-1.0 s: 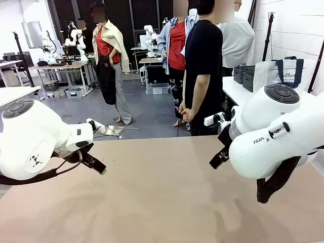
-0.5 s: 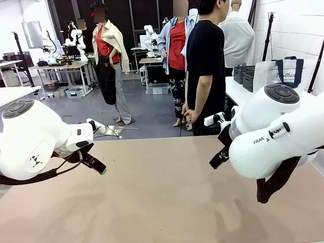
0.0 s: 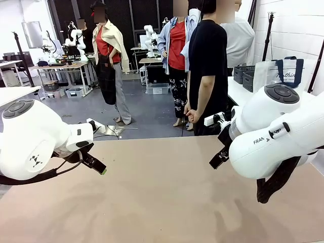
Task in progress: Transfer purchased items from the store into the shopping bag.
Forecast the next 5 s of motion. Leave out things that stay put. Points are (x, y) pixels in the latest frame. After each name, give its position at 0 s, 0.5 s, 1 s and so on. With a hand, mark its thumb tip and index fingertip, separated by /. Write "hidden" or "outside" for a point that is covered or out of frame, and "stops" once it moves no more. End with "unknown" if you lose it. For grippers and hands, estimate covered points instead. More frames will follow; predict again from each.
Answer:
white shopping bag with navy handles: (282, 83) (282, 83) (282, 83) (277, 84) (260, 87) (237, 90) (213, 94) (193, 112) (174, 135) (168, 144) (166, 149)
hand on the left: (186, 115)/(189, 119) (194, 123)/(195, 129) (250, 89)/(250, 95) (255, 82)/(259, 86) (237, 84)/(243, 87) (216, 85)/(220, 89) (194, 87)/(197, 92) (179, 99)/(180, 106) (166, 114)/(165, 122) (158, 119)/(157, 128) (152, 122)/(151, 130)
hand on the right: (188, 111)/(185, 114) (190, 110)/(188, 114) outside outside (224, 91)/(225, 97) (220, 89)/(220, 96) (217, 86)/(216, 94) (205, 108)/(206, 116) (191, 134)/(194, 142) (194, 135)/(197, 143) (201, 129)/(204, 137)

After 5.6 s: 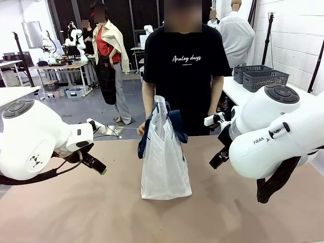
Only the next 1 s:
hand on the left: (145, 126)/(143, 134) (150, 125)/(148, 131) (155, 123)/(153, 129)

